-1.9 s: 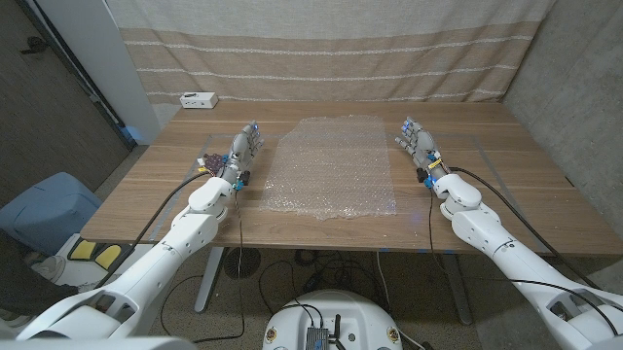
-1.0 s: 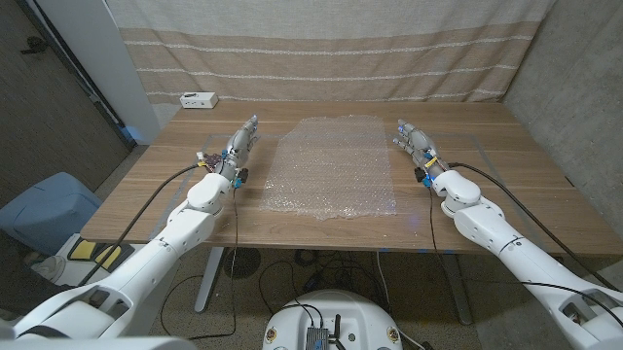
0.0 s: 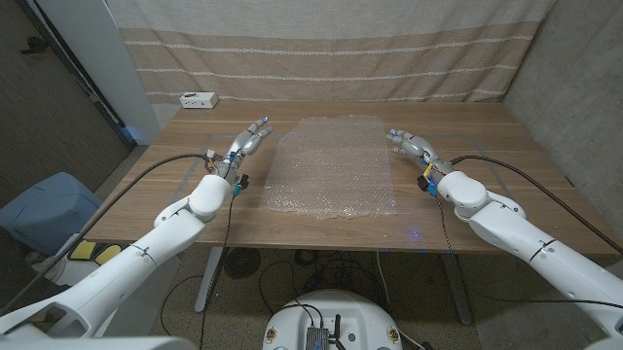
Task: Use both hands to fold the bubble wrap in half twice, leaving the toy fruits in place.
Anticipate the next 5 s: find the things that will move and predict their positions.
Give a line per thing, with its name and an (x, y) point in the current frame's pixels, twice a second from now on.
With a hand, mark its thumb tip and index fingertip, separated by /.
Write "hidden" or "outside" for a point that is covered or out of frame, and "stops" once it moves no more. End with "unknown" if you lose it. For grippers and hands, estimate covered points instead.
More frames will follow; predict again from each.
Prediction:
left hand: (272, 129)/(267, 119) (278, 139)/(274, 124) (281, 148)/(279, 132) (284, 156)/(282, 140) (283, 164)/(283, 147) (281, 172)/(284, 154) (278, 180)/(283, 161) (276, 183)/(281, 163) stops
right hand: (387, 137)/(391, 131) (385, 145)/(390, 137) (383, 153)/(386, 142) (383, 163)/(384, 149) (384, 175)/(385, 158) (386, 184)/(386, 167) (386, 193)/(386, 176) (384, 203)/(384, 185) (384, 212)/(384, 193) (383, 213)/(382, 197) (380, 203)/(378, 196)

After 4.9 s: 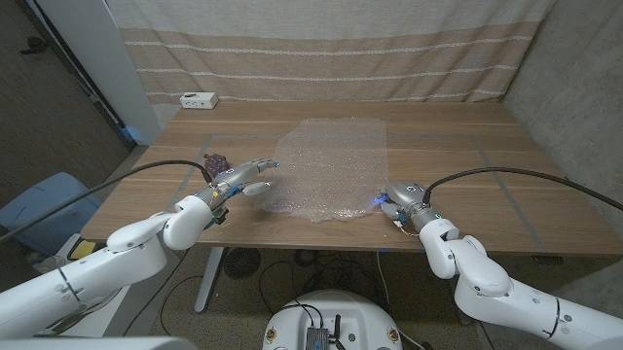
clear bubble wrap sheet: (329, 169) (328, 168) (328, 164) (328, 158) (330, 161) (331, 160) (331, 158) (333, 155) (336, 152) (341, 153) (345, 156)
left hand: (273, 184)/(278, 164) (273, 191)/(279, 165) (272, 197)/(280, 166) (273, 202)/(283, 168) (287, 205)/(294, 164) (303, 211)/(311, 170) (309, 213)/(318, 174) (303, 205)/(310, 185) (294, 194)/(299, 187) (288, 185)/(292, 180) (285, 175)/(289, 170)
right hand: (381, 204)/(379, 197) (378, 199)/(378, 193) (383, 185)/(383, 179) (387, 173)/(386, 166) (388, 165)/(387, 158) (388, 159)/(387, 152) (388, 153)/(387, 146) (391, 147)/(390, 140) (398, 147)/(397, 141) (408, 161)/(407, 155) (412, 162)/(411, 157)

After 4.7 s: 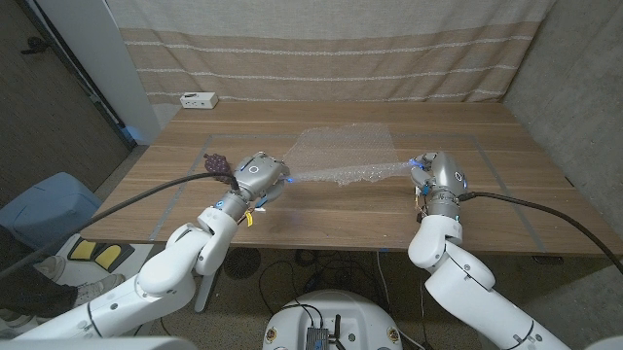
clear bubble wrap sheet: (345, 156) (345, 156) (345, 157) (343, 155) (342, 151) (341, 147) (340, 146) (338, 145) (337, 147) (336, 151) (336, 153)
left hand: (286, 182)/(290, 177) (284, 170)/(288, 166) (282, 159)/(285, 154) (280, 146)/(284, 142) (281, 135)/(285, 131) (284, 128)/(289, 124) (287, 126)/(291, 122) (289, 128)/(292, 124) (289, 130)/(290, 123) (287, 133)/(286, 120) (286, 135)/(285, 120)
right hand: (412, 168)/(411, 162) (412, 158)/(411, 153) (413, 149)/(412, 143) (409, 137)/(408, 131) (404, 127)/(403, 121) (401, 121)/(400, 116) (397, 120)/(396, 114) (392, 120)/(391, 114) (388, 120)/(390, 112) stops

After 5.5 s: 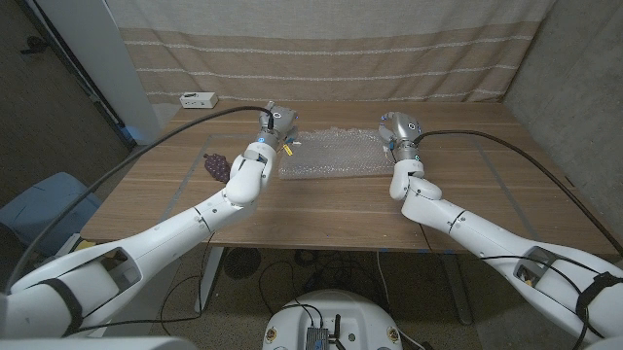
left hand: (296, 135)/(295, 126) (307, 137)/(301, 135) (309, 145)/(303, 144) (311, 153)/(305, 152) (313, 160)/(308, 160) (312, 169)/(306, 172) (311, 165)/(306, 164) (314, 157)/(308, 149) (313, 161)/(312, 144) (310, 168)/(315, 148) (308, 171)/(313, 156)
right hand: (380, 128)/(383, 118) (375, 138)/(379, 131) (369, 149)/(374, 141) (364, 159)/(370, 150) (358, 170)/(365, 159) (356, 172)/(363, 162) (358, 162)/(364, 153) (360, 148)/(365, 142) (354, 152)/(358, 142) (345, 158)/(350, 147) (345, 162)/(346, 151)

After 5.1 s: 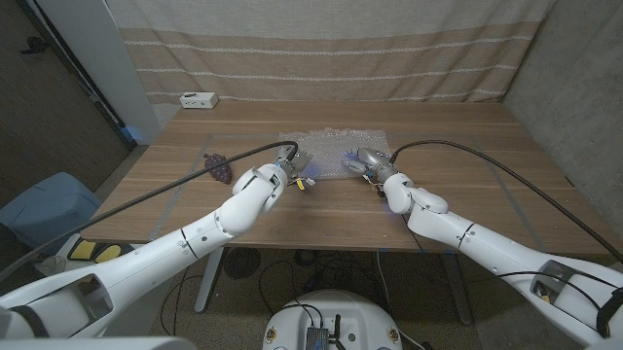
clear bubble wrap sheet: (333, 154) (333, 153) (332, 152) (333, 151) (337, 149) (347, 145) (355, 141) (360, 139) (362, 143) (365, 147) (369, 149)
left hand: (308, 172)/(312, 157) (301, 176)/(308, 161) (301, 170)/(308, 158) (299, 160)/(305, 149) (304, 144)/(309, 133) (319, 127)/(324, 116) (338, 120)/(342, 110) (351, 122)/(355, 112) (355, 126)/(359, 116) (361, 126)/(363, 116) (369, 122)/(371, 111)
right hand: (345, 163)/(346, 153) (344, 162)/(346, 153) (343, 161)/(345, 152) (343, 160)/(345, 153) (344, 160)/(345, 154) (344, 162)/(345, 156) (346, 163)/(347, 157) (346, 164)/(348, 157) (349, 161)/(353, 152) (355, 154)/(360, 144) (368, 144)/(375, 130)

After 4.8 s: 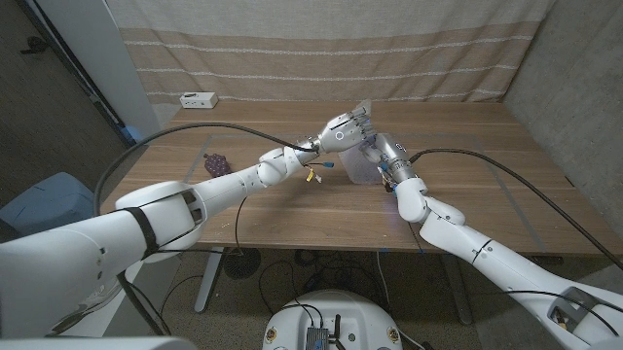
clear bubble wrap sheet: (367, 148) (372, 150) (375, 155) (377, 162) (381, 167) (383, 168) (384, 169) (386, 178) (387, 183) stops
left hand: (365, 123)/(367, 113) (374, 121)/(376, 110) (377, 122)/(379, 112) (377, 123)/(380, 114) (379, 128)/(384, 118) (388, 133)/(393, 124) (399, 138)/(405, 129) (408, 152)/(414, 143) (410, 158)/(418, 147) (407, 149)/(414, 131) (387, 138)/(397, 124)
right hand: (361, 148)/(365, 138) (376, 140)/(387, 121) (383, 145)/(386, 118) (399, 149)/(400, 118) (428, 135)/(442, 100) (439, 130)/(458, 93) (446, 127)/(466, 88) (448, 126)/(470, 87) (446, 126)/(467, 88) (440, 121)/(456, 92) (430, 120)/(439, 100)

